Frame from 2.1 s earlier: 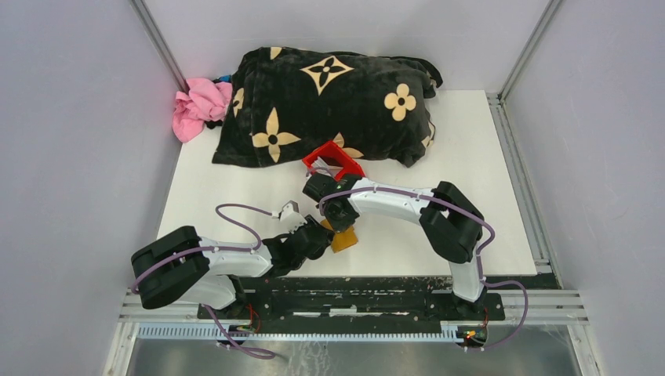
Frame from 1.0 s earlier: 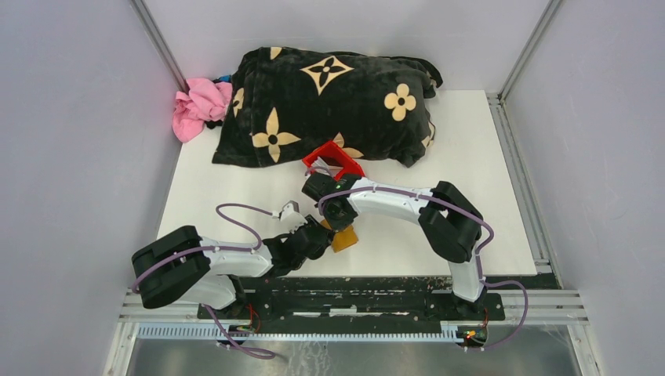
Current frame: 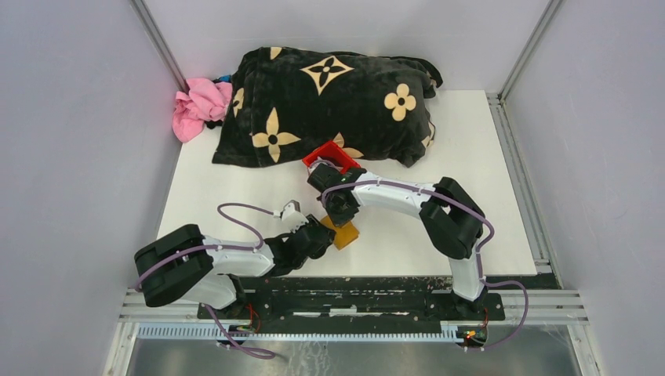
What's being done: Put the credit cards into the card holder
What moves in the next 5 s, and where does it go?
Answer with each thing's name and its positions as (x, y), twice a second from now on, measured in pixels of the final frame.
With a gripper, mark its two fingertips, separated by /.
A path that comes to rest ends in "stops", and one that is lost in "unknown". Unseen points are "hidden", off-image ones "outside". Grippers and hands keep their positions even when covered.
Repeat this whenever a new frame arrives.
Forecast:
robot's left gripper: (327, 236)/(334, 232) (329, 237)/(335, 232) (320, 240)/(328, 235) (311, 240)/(319, 236) (316, 235)/(323, 231) (317, 233)/(325, 230) stops
robot's right gripper: (340, 223)/(340, 223) (340, 224)/(340, 224) (333, 221)/(336, 221) (326, 210)/(332, 209) (348, 200)/(349, 200) (348, 207)/(349, 207) (345, 214)/(345, 214) stops

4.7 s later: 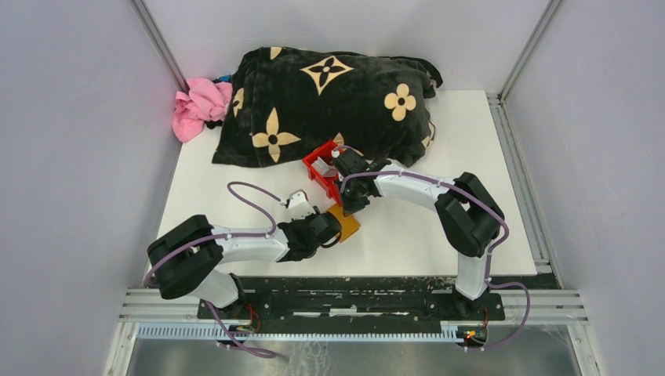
robot's left gripper: (320, 231)/(327, 228) (320, 231)/(327, 227) (320, 230)/(327, 226) (321, 230)/(328, 226) (322, 228)/(329, 225) (323, 228)/(329, 225) (322, 227)/(328, 224) (320, 225)/(327, 223) (311, 227)/(318, 224) (306, 228)/(314, 226) (291, 201)/(304, 197)
robot's right gripper: (346, 213)/(346, 213) (346, 214)/(346, 214) (344, 213)/(344, 213) (344, 213)/(344, 213) (344, 215)/(344, 215) (344, 217)/(344, 217) (343, 215)/(344, 215) (342, 213)/(346, 212) (339, 211)/(343, 209) (339, 205)/(346, 203) (377, 179)/(388, 177)

